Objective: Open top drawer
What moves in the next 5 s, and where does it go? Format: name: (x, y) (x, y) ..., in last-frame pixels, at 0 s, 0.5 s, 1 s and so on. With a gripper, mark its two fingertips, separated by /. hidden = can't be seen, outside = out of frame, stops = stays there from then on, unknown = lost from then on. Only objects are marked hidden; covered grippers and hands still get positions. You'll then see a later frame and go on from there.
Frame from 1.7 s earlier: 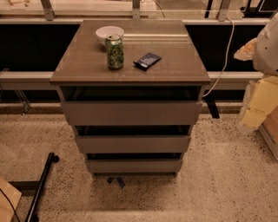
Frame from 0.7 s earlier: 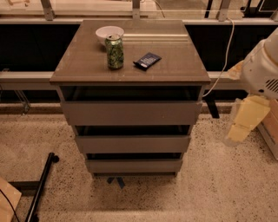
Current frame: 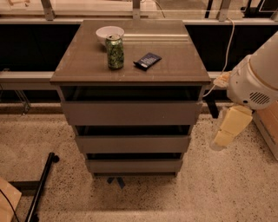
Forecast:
robot gripper with yellow fingers: (215, 147)/(212, 83) (204, 151)/(207, 90) (192, 148)/(201, 94) (190, 147)/(200, 99) (185, 144)/(197, 99) (180, 140)/(192, 97) (175, 136)/(186, 95) (173, 130)/(184, 92) (168, 125)/(178, 90) (165, 121)/(174, 89) (164, 122)/(173, 89)

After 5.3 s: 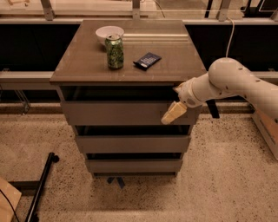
robot gripper with yellow fingers: (164, 122)/(173, 89) (164, 120)/(172, 90) (161, 118)/(169, 94) (159, 119)/(167, 98) (159, 126)/(169, 96) (161, 118)/(168, 99) (164, 113)/(166, 103) (164, 113)/(166, 103) (163, 116)/(167, 103) (162, 120)/(167, 103) (161, 124)/(168, 103)

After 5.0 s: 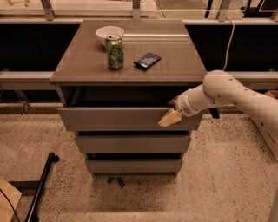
robot gripper with yellow fingers: (161, 124)/(168, 103) (164, 134)/(176, 100) (168, 131)/(176, 106) (169, 127)/(174, 110) (168, 132)/(174, 110) (166, 137)/(173, 110) (161, 140)/(167, 104) (160, 139)/(164, 105) (158, 137)/(162, 108) (158, 132)/(161, 112) (158, 131)/(161, 114)

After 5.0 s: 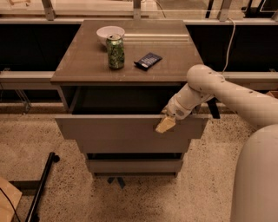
grey top drawer: (131, 113) (131, 113) (131, 113) (131, 114) (131, 117) (131, 120) (131, 126) (130, 130) (130, 130) (131, 130) (131, 132)
robot gripper with yellow fingers: (158, 131)/(161, 114) (159, 133)/(162, 112) (160, 138)/(164, 107) (163, 143)/(165, 109) (164, 148)/(165, 114) (167, 152)/(167, 124) (170, 149)/(170, 136) (170, 154)/(169, 140) (166, 156)/(165, 139) (175, 179)/(172, 142) (181, 188)/(178, 149)

